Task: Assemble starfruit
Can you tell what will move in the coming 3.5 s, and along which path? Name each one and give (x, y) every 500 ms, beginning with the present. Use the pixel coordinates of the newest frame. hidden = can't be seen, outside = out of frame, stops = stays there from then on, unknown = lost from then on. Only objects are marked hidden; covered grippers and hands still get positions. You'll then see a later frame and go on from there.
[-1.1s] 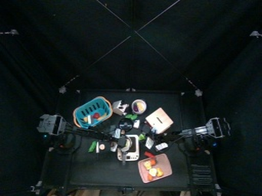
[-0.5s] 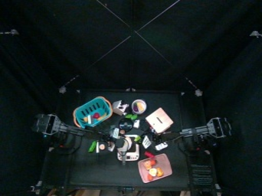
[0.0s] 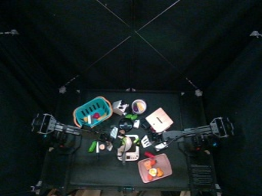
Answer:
green starfruit half: (137, 142) (138, 145) (137, 146) (135, 146) (134, 145) (133, 145) stops
robot's right gripper: (140, 143) (140, 144) (139, 146) (137, 144) (134, 144) (133, 142) (132, 141) (131, 141)

